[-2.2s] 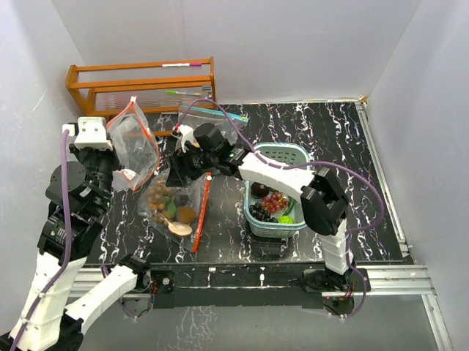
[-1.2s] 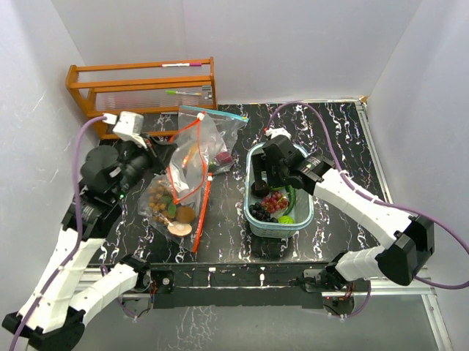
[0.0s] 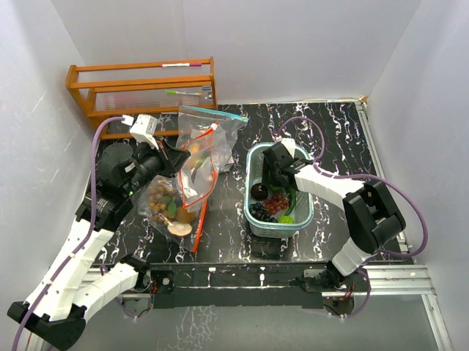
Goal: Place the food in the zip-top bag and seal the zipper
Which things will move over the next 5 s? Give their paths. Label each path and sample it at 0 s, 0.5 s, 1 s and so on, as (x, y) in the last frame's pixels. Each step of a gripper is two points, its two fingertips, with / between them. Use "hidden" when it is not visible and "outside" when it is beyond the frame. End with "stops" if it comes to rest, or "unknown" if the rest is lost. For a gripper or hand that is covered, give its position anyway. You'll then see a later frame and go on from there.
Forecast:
clear zip-top bag with red zipper: (199, 167) (199, 167) (204, 170) (212, 169) (216, 172) (217, 169) (217, 163) (218, 162) (217, 162) (214, 161) (211, 161)
bumpy round green fruit: (277, 180) (275, 172) (267, 148) (244, 136) (220, 145) (218, 154) (232, 159) (218, 174) (212, 183) (208, 180) (206, 180)
robot's left gripper: (188, 151)/(189, 152) (189, 151)/(190, 151) (196, 154)/(197, 154) (203, 151)/(204, 151) (212, 151)/(212, 151) (211, 152)/(212, 152) (209, 151)/(210, 151) (209, 151)/(210, 151) (204, 140)/(205, 140) (202, 142)/(202, 142) (199, 144)/(200, 144)
robot's right gripper: (268, 181)/(285, 182) (267, 172)/(285, 173) (264, 149)/(281, 148) (242, 140)/(253, 132) (219, 149)/(227, 141) (215, 161)/(228, 155) (227, 164)/(246, 160) (225, 154)/(249, 149) (257, 170)/(285, 167) (267, 212)/(293, 210) (263, 212)/(281, 211)

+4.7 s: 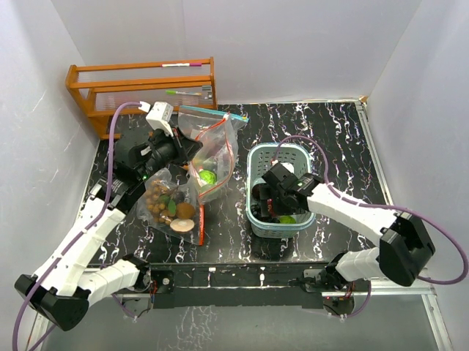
clear zip-top bag with red zipper: (213, 160) (210, 161) (208, 162) (211, 168) (218, 179) (223, 180) (224, 181) (224, 181) (220, 179) (216, 177) (216, 180)
bumpy round green fruit: (207, 179) (205, 181) (203, 182) (204, 188) (211, 204) (214, 201) (213, 199) (211, 199) (208, 200) (206, 201) (204, 205)
black grape bunch: (262, 213) (261, 209) (263, 196) (268, 183) (264, 160) (244, 152) (233, 167) (226, 186) (224, 185) (222, 183) (220, 186)
robot's left gripper: (201, 143)/(202, 143) (198, 145)/(199, 146) (197, 146)/(198, 147) (200, 150)/(201, 150) (211, 160)/(211, 160) (220, 160)/(221, 160) (225, 163)/(226, 163) (225, 163)/(225, 163) (217, 153)/(218, 153) (212, 150)/(213, 150) (208, 153)/(209, 153)
robot's right gripper: (266, 214)/(289, 212) (264, 212)/(276, 212) (268, 200)/(271, 200) (272, 175)/(275, 175) (272, 144)/(275, 144) (242, 139)/(245, 138) (235, 159)/(238, 158) (226, 167)/(250, 164) (255, 161)/(281, 162) (262, 190)/(286, 191) (263, 201)/(282, 203)

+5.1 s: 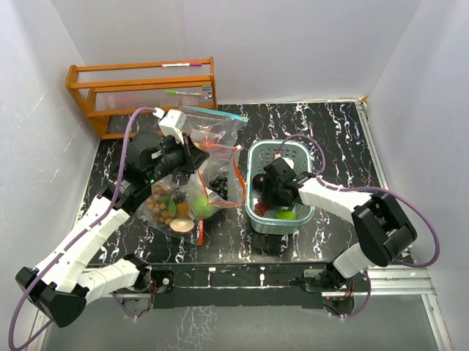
clear zip-top bag with red zipper: (215, 181) (215, 183) (220, 185) (223, 186) (223, 186) (219, 186) (213, 182) (211, 182) (212, 185) (213, 188) (216, 192)
bumpy round green fruit: (203, 206) (204, 208) (208, 211) (211, 212) (212, 212) (209, 208) (201, 203) (198, 202) (199, 206) (200, 210) (204, 216)
red grape bunch: (269, 204) (269, 199) (261, 169) (245, 158) (228, 179) (230, 188) (224, 187) (223, 188) (224, 191) (225, 193) (227, 197)
dark purple plum: (260, 182) (262, 177) (262, 177) (262, 177) (262, 177) (262, 177) (262, 177) (263, 174) (266, 170) (268, 166) (258, 156)
small lime-green starfruit: (285, 215) (285, 215) (285, 215) (285, 215) (285, 215) (285, 215) (285, 215) (283, 214) (279, 213) stops
robot's left gripper: (208, 153)/(208, 154) (208, 155)/(208, 155) (211, 157)/(212, 158) (217, 158)/(218, 158) (219, 157)/(220, 157) (219, 158)/(219, 159) (209, 148)/(210, 149) (209, 153)/(209, 153) (209, 157)/(210, 157) (210, 157)/(211, 157) (212, 162)/(213, 162)
robot's right gripper: (264, 202)/(277, 203) (274, 197)/(277, 197) (276, 155)/(279, 154) (248, 157)/(250, 156) (226, 182)/(235, 174) (233, 172)/(257, 160) (257, 170)/(285, 169) (258, 180)/(282, 181) (258, 172)/(270, 175) (265, 171)/(278, 173) (256, 156)/(269, 154)

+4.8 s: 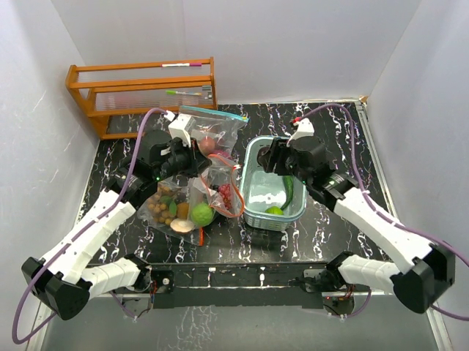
bumpy round green fruit: (202, 214) (205, 217) (206, 217) (206, 217) (205, 216) (203, 218) (201, 219) (201, 221) stops
black grape bunch: (217, 192) (219, 195) (220, 196) (220, 196) (219, 195) (217, 197) (214, 199) stops
dark purple plum: (266, 156) (244, 159) (227, 178) (221, 181) (216, 181) (214, 184) (212, 185) stops
long green chili pepper: (288, 190) (288, 190) (288, 190) (288, 190) (288, 190) (288, 190) (286, 189) (280, 190) (277, 190) (278, 188) (273, 185)
robot's left gripper: (210, 161)/(211, 161) (215, 162)/(216, 162) (216, 162)/(216, 162) (215, 162)/(216, 162) (212, 163)/(213, 163) (209, 167)/(210, 167) (205, 167)/(206, 167) stops
robot's right gripper: (261, 158)/(275, 158) (239, 166)/(247, 159) (221, 186)/(230, 178) (224, 182)/(243, 169) (248, 174)/(275, 171) (267, 187)/(291, 185) (283, 192)/(291, 191) (275, 186)/(277, 186) (263, 170)/(273, 169) (262, 180)/(284, 177) (268, 183)/(277, 182)

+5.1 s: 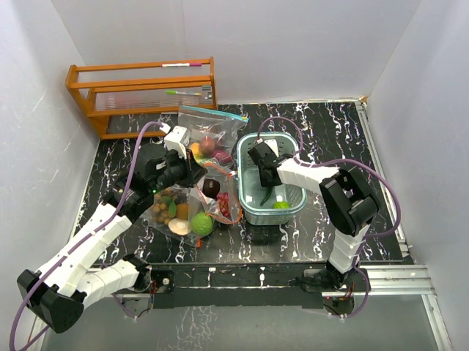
long green chili pepper: (270, 184) (266, 173) (267, 157) (250, 172) (238, 181) (226, 191) (221, 197) stops
robot's right gripper: (270, 183)/(273, 183) (266, 171)/(270, 171) (266, 155)/(271, 153) (238, 179)/(241, 176) (225, 193)/(229, 191) (218, 187)/(223, 185) (214, 183)/(234, 177) (250, 180)/(275, 177) (264, 193)/(288, 190) (267, 209)/(292, 205) (269, 215)/(289, 211)

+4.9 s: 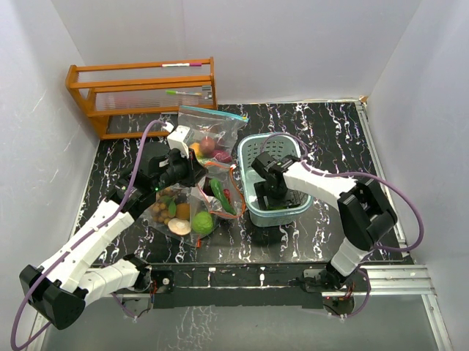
clear zip-top bag with red zipper: (215, 199) (215, 199) (215, 199) (215, 199) (214, 200) (212, 201) (209, 201) (208, 198) (207, 193) (206, 191) (206, 189)
bumpy round green fruit: (202, 222) (202, 223) (202, 223) (202, 223) (201, 224) (200, 225) (197, 225) (195, 221) (194, 217) (194, 213) (194, 211)
red grape bunch: (225, 199) (225, 199) (225, 199) (225, 199) (225, 200) (222, 202) (220, 202) (219, 199) (219, 195) (218, 191) (218, 188)
dark purple plum: (211, 186) (210, 186) (210, 186) (210, 187) (210, 187) (209, 187) (208, 185) (209, 183) (209, 179) (208, 176) (207, 174)
long green chili pepper: (221, 196) (221, 196) (221, 196) (222, 197) (221, 200) (217, 203) (214, 204) (214, 202) (214, 198) (214, 195) (214, 193)
small lime-green starfruit: (277, 204) (271, 191) (249, 164) (228, 180) (214, 190) (208, 193) (204, 193) (204, 190) (205, 186) (204, 182) (204, 179)
robot's left gripper: (207, 170)/(208, 170) (207, 171)/(207, 171) (206, 171)/(207, 171) (208, 170)/(208, 170) (206, 172)/(207, 172) (203, 172)/(204, 172) (200, 171)/(201, 171) (199, 167)/(200, 167) (204, 160)/(205, 160) (204, 157)/(205, 157) (198, 161)/(199, 161)
robot's right gripper: (268, 215)/(290, 210) (265, 204)/(281, 201) (243, 174)/(258, 169) (214, 198)/(227, 188) (208, 194)/(230, 180) (221, 186)/(245, 175) (226, 205)/(242, 199) (222, 203)/(237, 197) (224, 203)/(239, 197) (235, 205)/(239, 204) (225, 180)/(226, 179)

